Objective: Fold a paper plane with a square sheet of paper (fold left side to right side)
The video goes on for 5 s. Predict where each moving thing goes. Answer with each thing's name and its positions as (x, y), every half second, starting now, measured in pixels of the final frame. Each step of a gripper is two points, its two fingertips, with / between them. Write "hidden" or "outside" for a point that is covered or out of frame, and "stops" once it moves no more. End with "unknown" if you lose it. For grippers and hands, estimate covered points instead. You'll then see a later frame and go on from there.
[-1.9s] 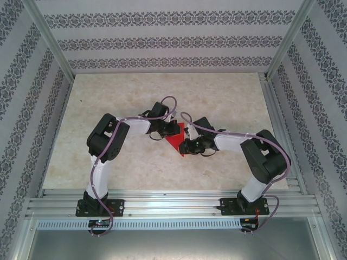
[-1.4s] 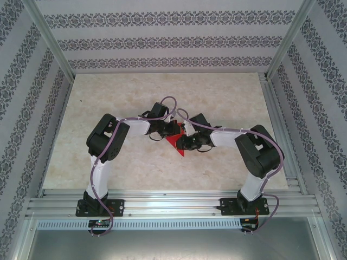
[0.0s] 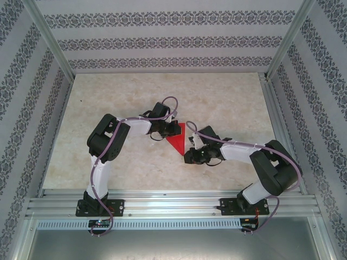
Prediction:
robot's left gripper: (180, 133)/(180, 133) (180, 133)/(180, 133) (177, 122)/(180, 121) (178, 134)/(178, 134) (177, 124)/(177, 124) (176, 126)/(176, 126) (176, 126)/(176, 126) (177, 127)/(177, 127) (177, 128)/(177, 128) (176, 124)/(180, 123) (163, 115)/(169, 114)
robot's right gripper: (184, 161)/(186, 162) (178, 152)/(180, 152) (179, 154)/(181, 154) (179, 154)/(181, 154) (180, 154)/(182, 155) (175, 143)/(177, 144) (171, 141)/(173, 141) (174, 146)/(176, 145) (179, 156)/(181, 156) (188, 154)/(194, 155) (182, 137)/(189, 139)

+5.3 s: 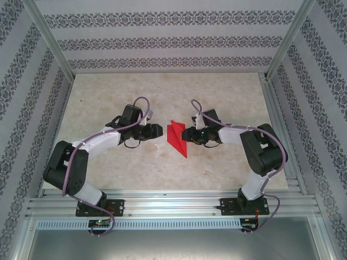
red folded paper: (177, 138) (177, 136) (175, 129) (172, 126) (172, 126) (173, 123) (174, 117) (176, 115) (178, 116) (181, 130) (183, 134)
robot's left gripper: (156, 135)/(163, 133) (159, 134)/(166, 131) (163, 125)/(168, 121) (168, 123)/(171, 120) (171, 122)/(172, 121) (172, 122)/(172, 122) (173, 112)/(173, 112) (175, 112)/(175, 112) (173, 115)/(175, 113) (128, 110)/(137, 106) (120, 129)/(131, 124)
robot's right gripper: (181, 138)/(186, 140) (181, 136)/(181, 136) (180, 128)/(180, 128) (177, 125)/(177, 125) (175, 125)/(175, 125) (178, 126)/(179, 127) (181, 133)/(186, 136) (175, 133)/(178, 135) (180, 137)/(180, 137) (192, 141)/(192, 141) (187, 149)/(191, 145)

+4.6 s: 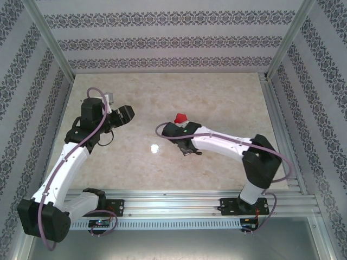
red folded paper: (182, 133) (183, 135) (183, 135) (184, 135) (182, 136) (180, 137) (178, 139) (176, 142) (179, 146) (180, 148) (181, 148)
robot's left gripper: (122, 116)/(133, 111) (121, 130)/(132, 125) (152, 143)/(160, 140) (172, 129)/(179, 126) (177, 127)/(177, 127) (175, 125)/(175, 125) (175, 129)/(175, 129) (173, 132)/(174, 132) (158, 124)/(165, 127) (172, 153)/(180, 160) (175, 155)/(184, 164)
robot's right gripper: (194, 144)/(194, 144) (181, 154)/(188, 147) (185, 138)/(199, 136) (200, 136)/(211, 139) (201, 135)/(211, 138) (192, 132)/(199, 133) (183, 129)/(187, 129) (185, 130)/(185, 130) (189, 135)/(189, 135) (190, 136)/(190, 136) (190, 138)/(190, 138)

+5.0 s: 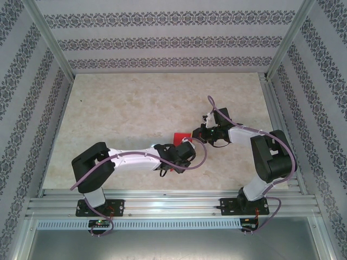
red folded paper: (181, 148) (181, 149) (183, 148) (185, 147) (186, 146) (185, 146) (185, 145) (184, 144) (185, 143) stops
robot's left gripper: (175, 156)/(184, 164) (175, 157)/(180, 161) (178, 160)/(179, 161) (179, 157)/(180, 157) (183, 154)/(183, 154) (183, 154)/(183, 154) (182, 153)/(182, 153) (181, 152)/(181, 152) (180, 152)/(180, 152) (184, 147)/(184, 147) (183, 149)/(183, 149)
robot's right gripper: (190, 138)/(190, 138) (190, 138)/(190, 138) (190, 137)/(193, 139) (203, 138)/(205, 139) (196, 142)/(196, 143) (192, 141)/(192, 141) (192, 142)/(192, 142) (192, 142)/(192, 142) (192, 142)/(192, 142) (192, 141)/(192, 142) (198, 136)/(200, 137)

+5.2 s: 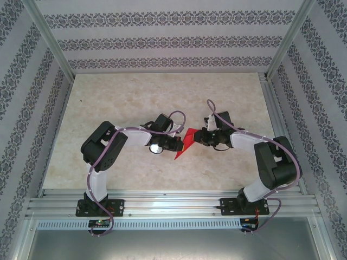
robot's left gripper: (183, 149)/(183, 149) (183, 148)/(183, 148) (181, 147)/(185, 148) (180, 142)/(186, 144) (180, 144)/(185, 145) (183, 143)/(186, 143) (185, 144)/(185, 145) (186, 145)/(186, 145) stops

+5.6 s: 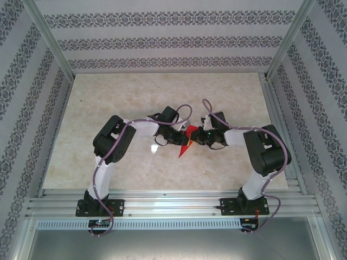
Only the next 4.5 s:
robot's left gripper: (188, 145)/(188, 145) (188, 145)/(188, 145) (181, 144)/(184, 144) (186, 143)/(186, 143) (189, 148)/(189, 148) (187, 151)/(187, 151) (186, 153)/(186, 153) stops
robot's right gripper: (189, 139)/(190, 139) (189, 139)/(190, 139) (190, 139)/(190, 140) (189, 140)/(190, 140) (189, 140)/(190, 140) (189, 140)/(190, 140) (191, 137)/(192, 138) (185, 144)/(186, 144) (189, 144)/(189, 144) (202, 137)/(203, 137)

